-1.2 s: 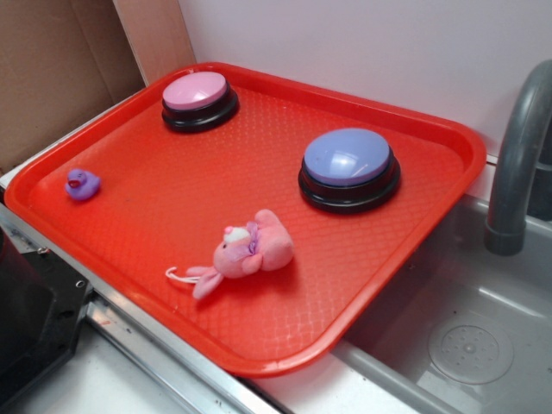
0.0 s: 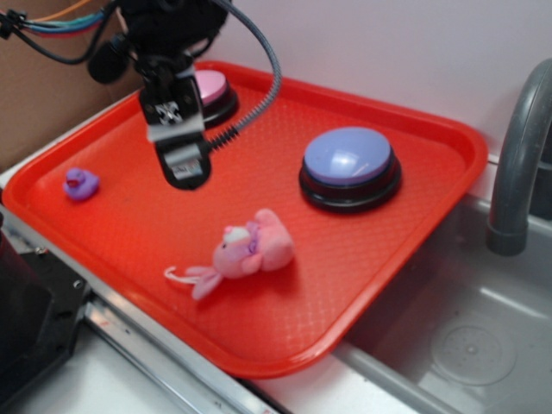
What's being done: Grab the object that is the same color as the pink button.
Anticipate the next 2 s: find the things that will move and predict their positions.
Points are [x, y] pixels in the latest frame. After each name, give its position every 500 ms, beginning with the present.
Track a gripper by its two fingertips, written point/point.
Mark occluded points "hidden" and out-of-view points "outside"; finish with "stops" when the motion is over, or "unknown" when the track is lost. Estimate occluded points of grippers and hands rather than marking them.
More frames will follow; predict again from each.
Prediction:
pink plush bunny: [247, 252] [247, 252] [247, 252] [254, 244] [229, 201]
robot's right gripper: [200, 134]/[205, 179] [215, 194]/[223, 249] [221, 231]/[230, 285] [252, 260]/[258, 299] [225, 237]/[232, 266]

